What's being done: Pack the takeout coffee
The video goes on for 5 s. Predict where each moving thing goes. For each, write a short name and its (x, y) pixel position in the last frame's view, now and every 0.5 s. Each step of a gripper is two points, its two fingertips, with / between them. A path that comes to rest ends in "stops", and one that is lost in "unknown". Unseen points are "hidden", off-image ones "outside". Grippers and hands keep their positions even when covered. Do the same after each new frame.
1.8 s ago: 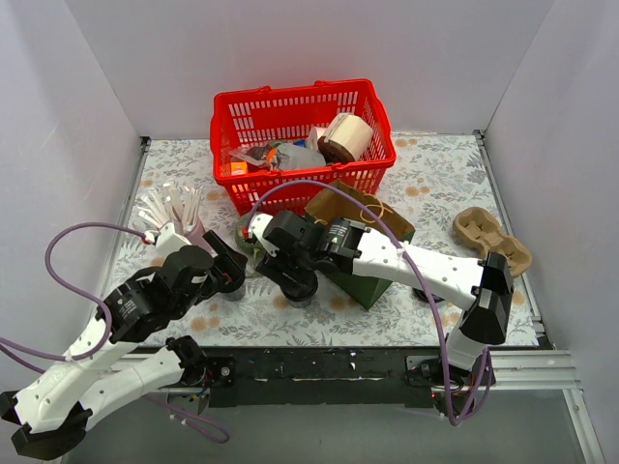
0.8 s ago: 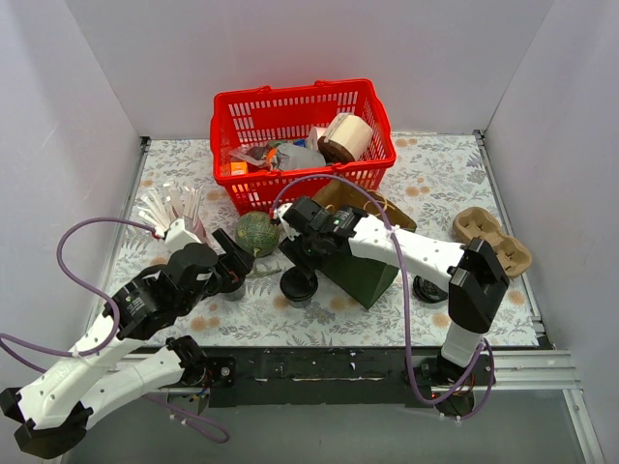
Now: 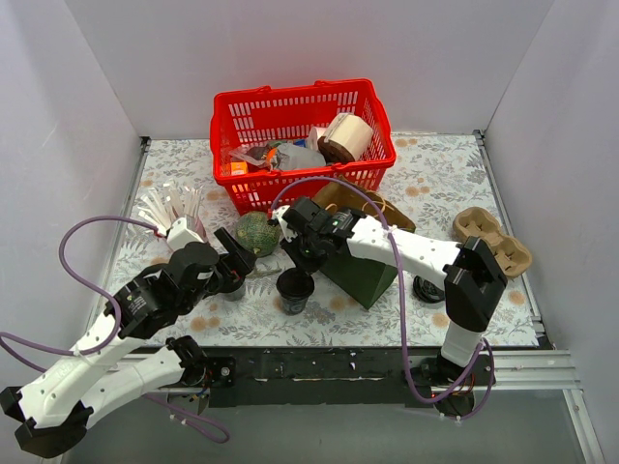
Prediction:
black plastic cup lid: (295, 283) (294, 291) (296, 298) (296, 297) (296, 295) (296, 294) stops
robot's left gripper: (224, 273)/(254, 255) (223, 273)/(253, 255) (223, 273)/(253, 255) (222, 274)/(252, 256) (236, 287)/(266, 272) (259, 298)/(288, 282) (268, 299)/(291, 287) (273, 301)/(290, 294) (278, 301)/(293, 295) (278, 302)/(290, 297) (284, 298)/(290, 295)
robot's right gripper: (300, 273)/(303, 271) (301, 274)/(303, 272) (297, 276)/(304, 268) (290, 290)/(295, 275) (289, 286)/(296, 269) (291, 257)/(308, 231) (324, 235)/(348, 210) (355, 218)/(385, 202) (360, 216)/(392, 202) (364, 217)/(397, 205) (374, 215)/(408, 205)

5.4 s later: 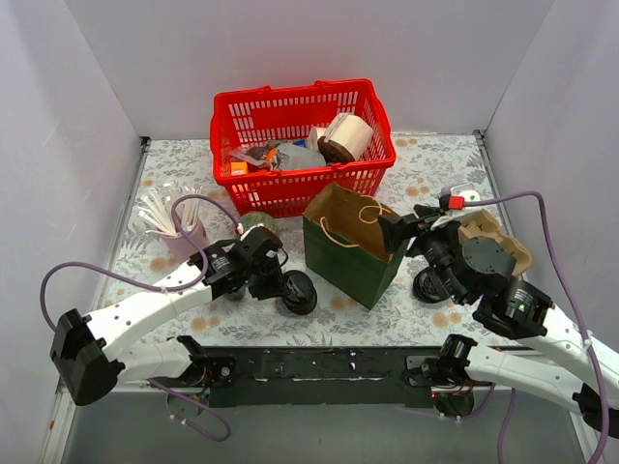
dark coffee cup: (296, 298) (311, 331) hidden hidden (360, 324) (362, 322) (358, 325) (330, 314) (295, 299) stops
black plastic cup lid: (299, 291) (291, 286) (288, 285) (285, 285) (283, 284) (282, 284) (279, 281) (266, 271) (250, 264) (263, 274) (276, 280)
robot's left gripper: (281, 293)/(287, 291) (277, 290)/(283, 288) (275, 290)/(280, 287) (270, 289)/(275, 287) (268, 291)/(274, 288) (267, 289)/(273, 287) (265, 287)/(271, 285) (252, 278)/(257, 275) (240, 273)/(245, 271) (255, 285)/(259, 283) (260, 287)/(264, 285)
robot's right gripper: (380, 214)/(414, 205) (380, 217)/(413, 205) (302, 318)/(304, 280) (335, 360)/(335, 325) (353, 354)/(348, 320) (370, 347)/(358, 323) (356, 328)/(356, 328) (329, 293)/(329, 293) (298, 284)/(298, 284) (300, 290)/(304, 287) (295, 282)/(316, 267)

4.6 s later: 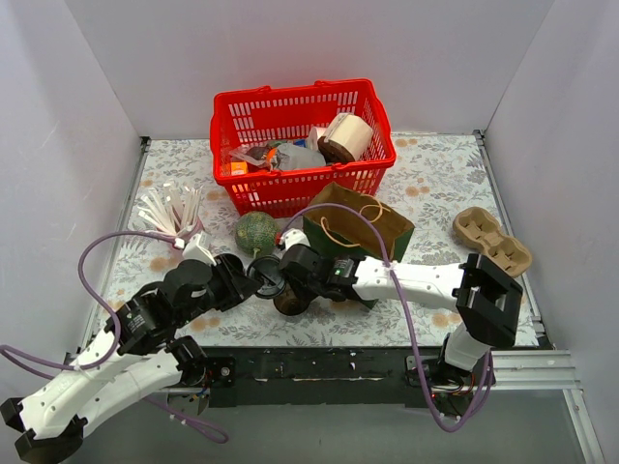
dark coffee cup: (292, 297) (292, 298) (292, 298) (292, 298) (292, 299) (289, 297) (283, 296) (275, 297) (270, 297) stops
black plastic cup lid: (267, 276) (278, 281) (283, 287) (288, 293) (292, 297) (286, 292) (282, 293) (275, 295) (269, 294) stops
robot's left gripper: (255, 286)/(260, 284) (264, 290)/(268, 288) (270, 295)/(274, 293) (275, 302)/(280, 300) (275, 304)/(280, 302) (276, 302)/(282, 300) (271, 300)/(277, 297) (261, 303)/(267, 300) (259, 300)/(264, 297) (253, 300)/(258, 296) (249, 307)/(258, 300)
robot's right gripper: (297, 291)/(308, 283) (303, 277)/(327, 260) (304, 276)/(329, 259) (294, 287)/(317, 271) (295, 294)/(316, 282) (293, 295)/(314, 283) (290, 293)/(311, 282) (284, 294)/(305, 282) (282, 291)/(303, 280) (276, 284)/(297, 272) (270, 286)/(291, 274)

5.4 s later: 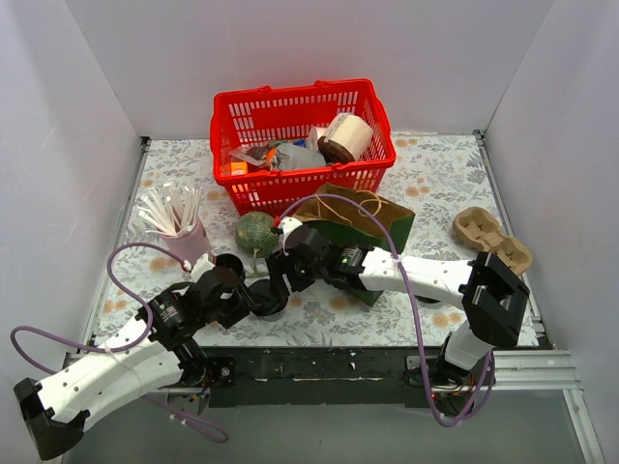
dark coffee cup: (268, 299) (270, 299) (271, 299) (271, 299) (271, 300) (273, 301) (275, 301) (277, 301) (275, 302) (280, 305) (278, 307)
black plastic cup lid: (267, 297) (269, 296) (270, 296) (270, 297) (270, 298) (272, 300) (274, 301) (277, 300) (274, 300) (280, 304) (278, 306)
robot's left gripper: (248, 311)/(260, 301) (252, 309)/(265, 300) (255, 310)/(267, 301) (254, 310)/(268, 300) (250, 312)/(267, 298) (249, 309)/(265, 295) (255, 302)/(266, 292) (259, 301)/(270, 291) (260, 301)/(267, 294) (261, 312)/(277, 298) (262, 314)/(282, 296)
robot's right gripper: (271, 289)/(291, 277) (273, 290)/(291, 280) (274, 290)/(292, 279) (276, 295)/(290, 287) (277, 295)/(286, 290) (280, 301)/(287, 295) (277, 298)/(290, 290) (275, 292)/(290, 286) (280, 291)/(282, 291) (284, 295)/(287, 293) (286, 295)/(300, 286)

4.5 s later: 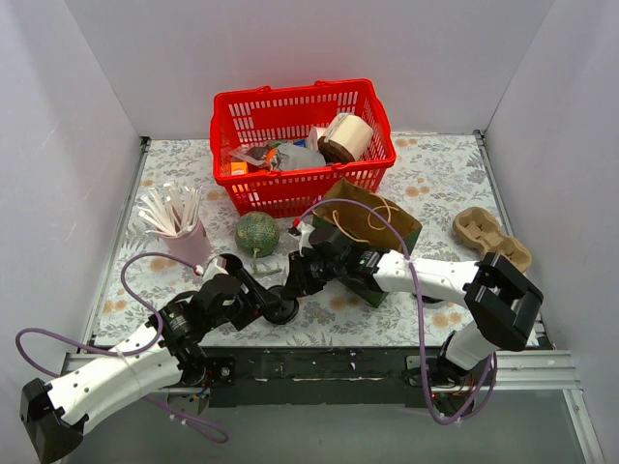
dark coffee cup: (280, 305) (278, 307) (277, 308) (275, 301) (277, 296) (275, 287) (273, 283) (271, 282) (269, 280) (273, 289) (286, 303)
black plastic cup lid: (280, 304) (278, 306) (276, 307) (274, 299) (276, 293) (274, 282) (272, 279) (270, 279) (268, 278) (272, 287) (285, 302)
robot's left gripper: (261, 312)/(277, 298) (262, 314)/(282, 296) (255, 310)/(278, 289) (257, 311)/(279, 291) (265, 312)/(285, 293) (267, 307)/(286, 288) (250, 305)/(273, 284) (246, 303)/(268, 282) (247, 303)/(268, 282) (247, 304)/(269, 283) (261, 303)/(282, 286)
robot's right gripper: (284, 295)/(287, 293) (286, 295)/(300, 286) (284, 301)/(300, 290) (287, 313)/(307, 307) (281, 303)/(298, 300) (285, 298)/(302, 296) (278, 280)/(298, 280) (274, 277)/(290, 277) (277, 275)/(286, 275) (281, 280)/(288, 280) (297, 298)/(304, 298)

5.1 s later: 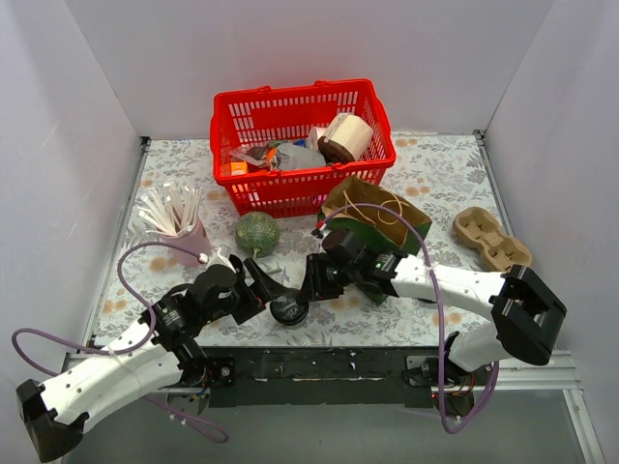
robot's left gripper: (264, 306)/(285, 289) (268, 315)/(282, 303) (278, 306)/(280, 304) (268, 312)/(283, 299) (265, 304)/(289, 285) (237, 297)/(260, 274) (225, 302)/(249, 280) stops
robot's right gripper: (298, 299)/(305, 298) (301, 295)/(307, 295) (301, 295)/(307, 294) (301, 292)/(316, 289) (296, 291)/(308, 276) (298, 313)/(291, 297) (299, 319)/(293, 305) (298, 316)/(292, 301) (295, 311)/(289, 297) (294, 311)/(289, 299) (294, 305)/(291, 297)

